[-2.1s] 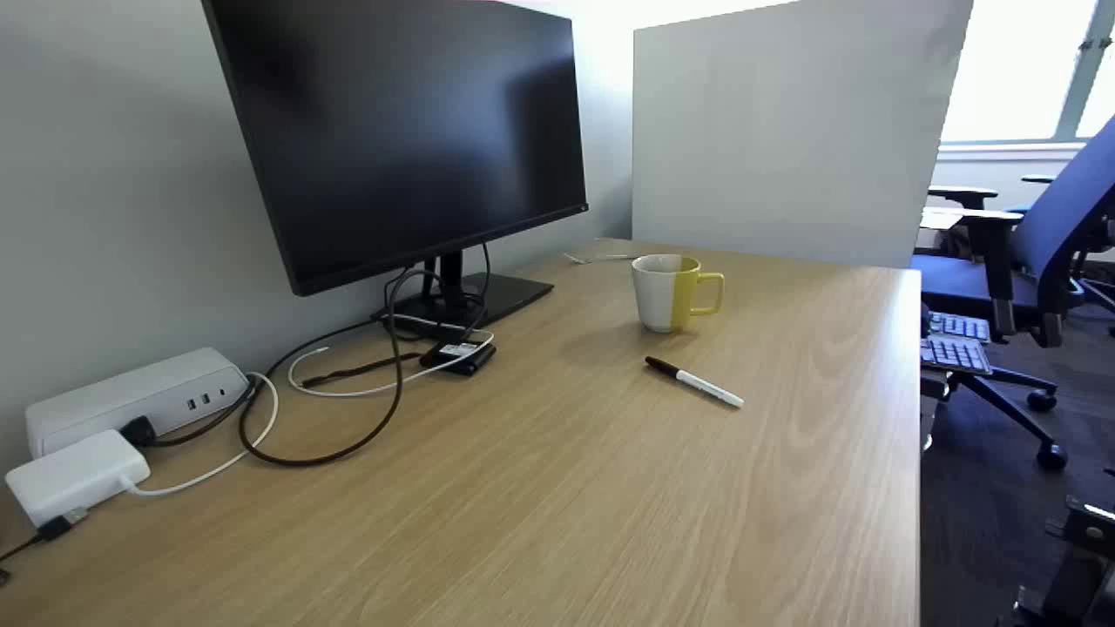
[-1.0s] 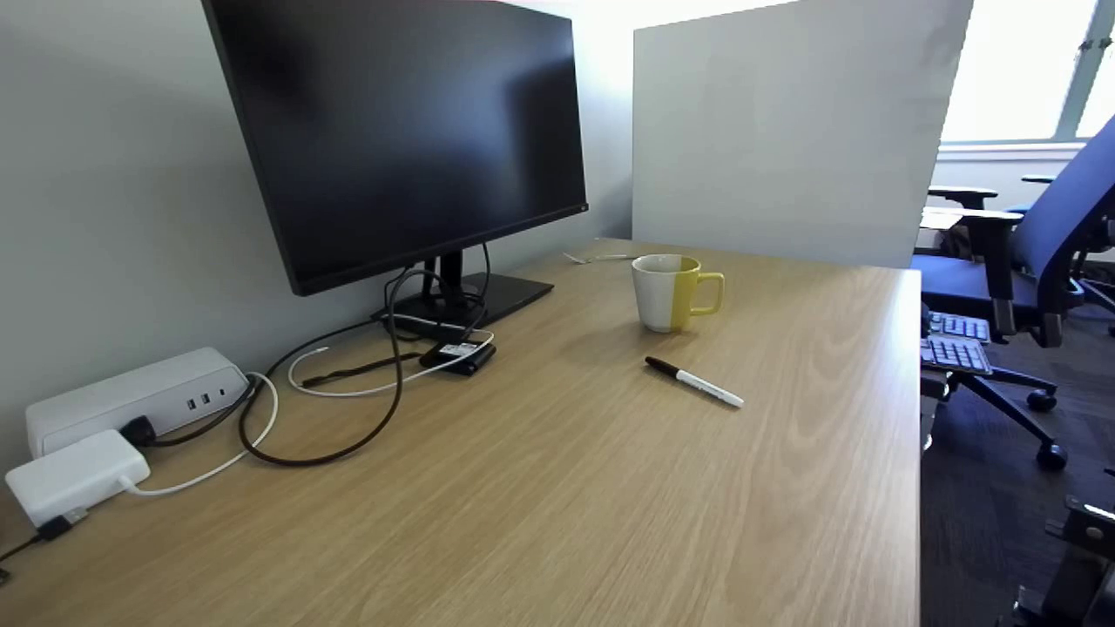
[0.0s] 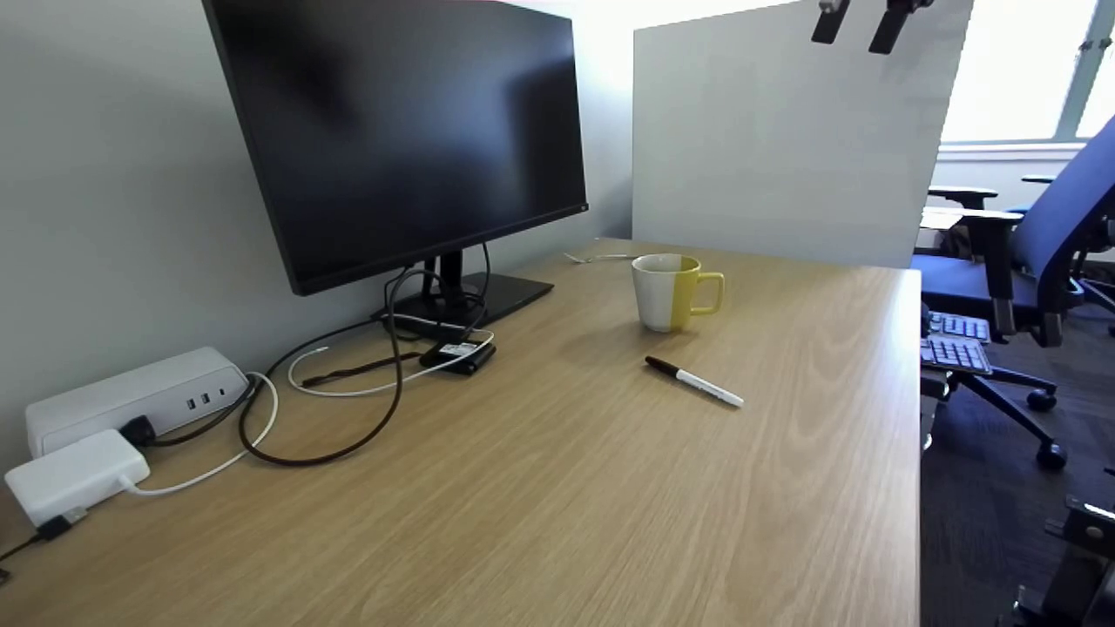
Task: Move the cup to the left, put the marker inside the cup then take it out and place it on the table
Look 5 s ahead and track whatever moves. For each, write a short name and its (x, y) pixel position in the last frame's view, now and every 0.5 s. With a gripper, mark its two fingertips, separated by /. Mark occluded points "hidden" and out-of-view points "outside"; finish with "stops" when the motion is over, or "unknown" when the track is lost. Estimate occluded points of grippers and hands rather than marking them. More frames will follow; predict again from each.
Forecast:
white and yellow mug: (672, 293) (672, 293) (672, 293) (672, 293) (672, 293) (672, 293) (672, 293) (665, 294) (660, 294) (618, 260) (609, 288)
gripper: (876, 49)/(826, 41) (787, 104)/(741, 106) (730, 164)/(688, 172) (716, 210)/(674, 221) (726, 234)/(685, 247) (721, 254)/(680, 266) (710, 267)/(674, 276) (692, 273)/(677, 276) (680, 269)/(676, 269) (642, 236)/(639, 236) (629, 253)/(624, 253)

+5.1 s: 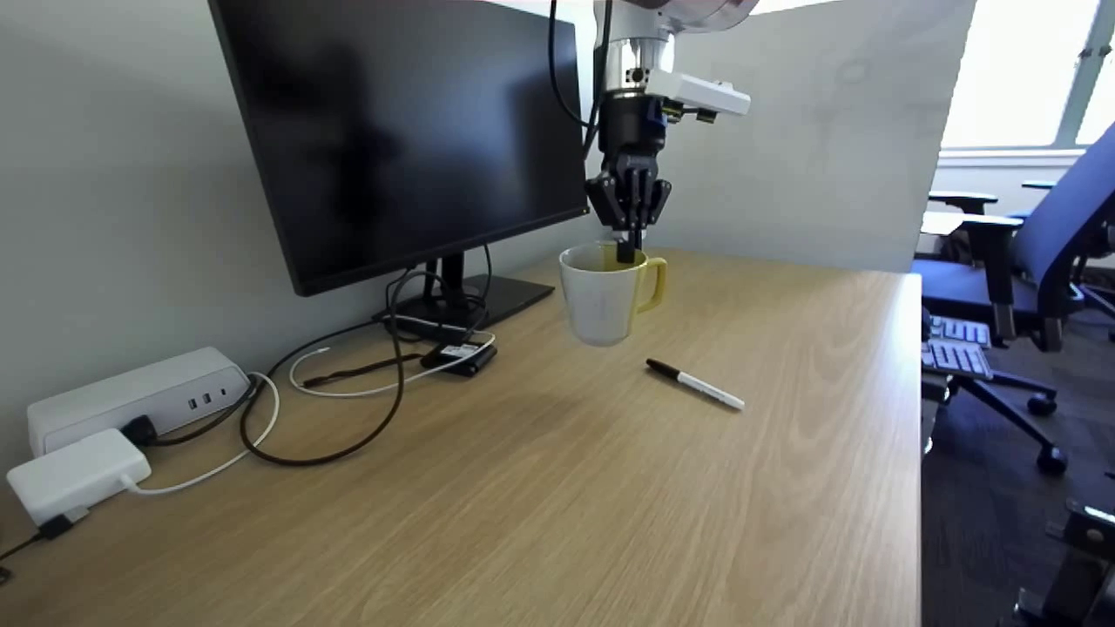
white and yellow mug: (608, 293) (628, 344) (649, 396) (664, 448) (666, 484) (668, 495) stops
gripper: (629, 259)/(625, 259) (634, 303)/(631, 305) (666, 341)/(663, 344) (679, 384)/(677, 388) (674, 413)/(672, 417) (669, 410)/(664, 427) (657, 350)/(642, 383) (665, 216)/(641, 230) (736, 154)/(707, 163) (757, 191)/(719, 202) (760, 217)/(720, 231)

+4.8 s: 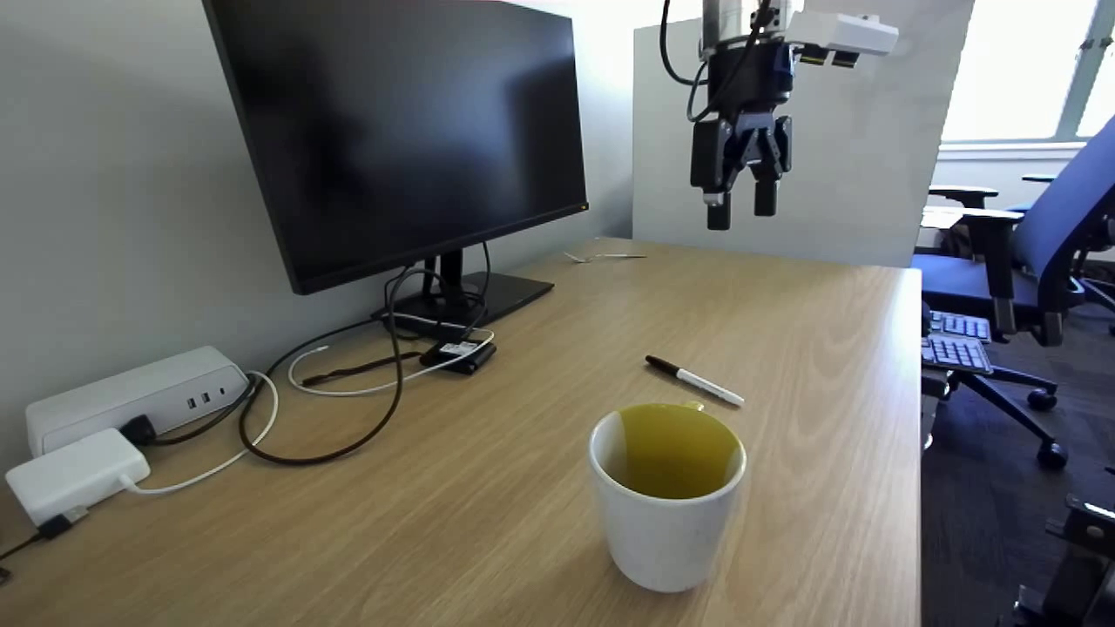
gripper: (760, 215)/(721, 229) (760, 217)/(720, 231) (760, 225)/(720, 240) (750, 259)/(712, 278) (736, 289)/(698, 310) (740, 320)/(701, 341) (755, 361)/(715, 386) (748, 382)/(709, 408) (743, 396)/(710, 419) (732, 401)/(720, 409) (725, 405)/(720, 408)

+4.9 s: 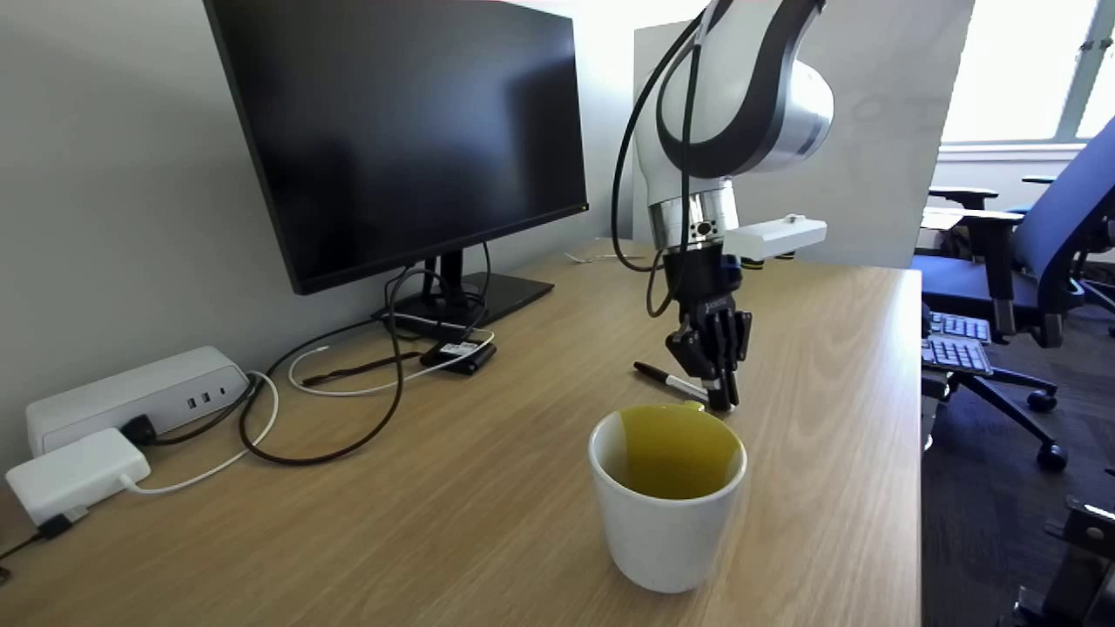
white marker with black cap: (685, 387) (667, 343) (674, 266) (673, 211) (658, 187) (646, 178) (652, 191) (668, 218) (692, 255) (712, 287) (742, 276)
gripper: (726, 405)/(721, 408) (704, 364)/(698, 366) (716, 275)/(709, 275) (716, 213)/(708, 211) (704, 173)/(696, 169) (691, 161)/(682, 155) (704, 163)/(694, 156) (719, 185)/(709, 178) (747, 214)/(736, 207) (787, 265)/(775, 259) (807, 236)/(795, 230)

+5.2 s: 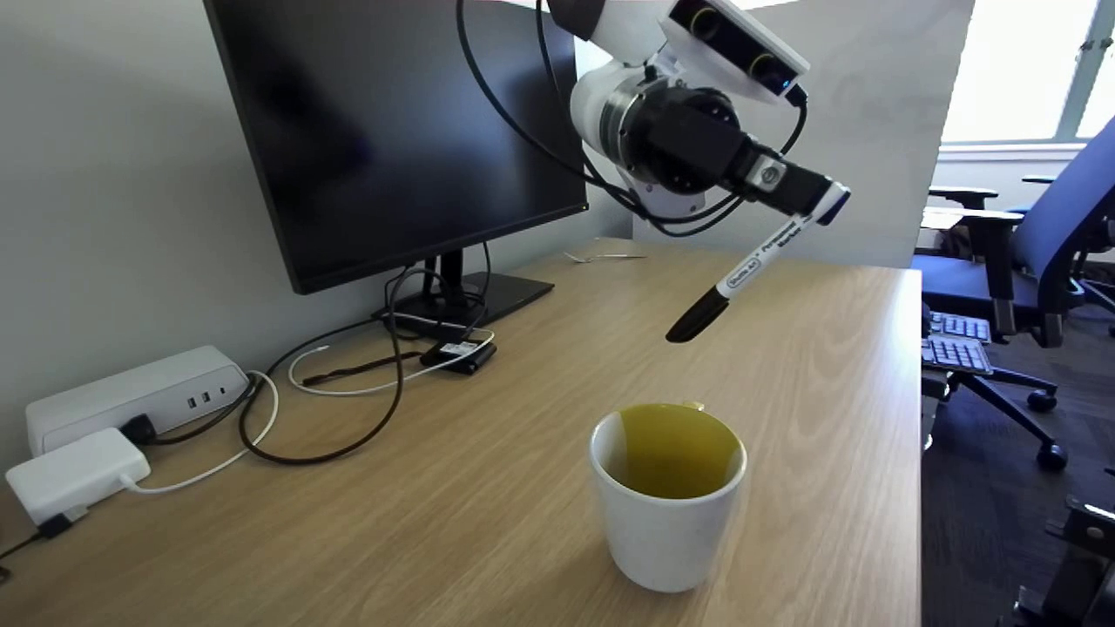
white marker with black cap: (756, 263) (805, 279) (831, 304) (818, 342) (784, 376) (759, 394) (751, 396) (747, 413) (733, 440) (715, 454) (698, 488)
gripper: (834, 218)/(822, 210) (903, 221)/(892, 213) (935, 244)/(927, 238) (913, 293)/(905, 289) (865, 338)/(858, 336) (837, 356)/(830, 356) (826, 356)/(818, 356) (826, 380)/(820, 382) (804, 410)/(798, 413) (785, 418)/(778, 421) (783, 411)/(755, 425)

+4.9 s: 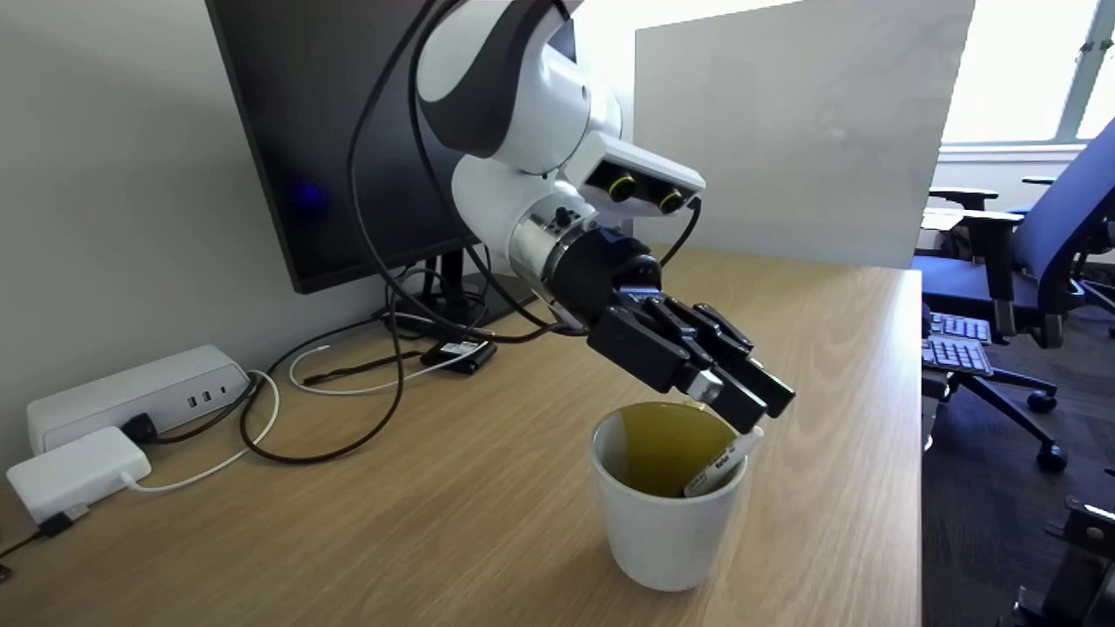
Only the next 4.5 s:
white marker with black cap: (702, 484) (667, 512) stops
gripper: (784, 413)/(760, 426) (752, 377)/(701, 398) (690, 320)/(637, 335) (684, 280)/(636, 295) (751, 234)/(708, 245) (850, 212)/(820, 225) (885, 187)/(864, 196) (888, 187)/(867, 197) (886, 187)/(865, 196) (820, 174)/(797, 182)

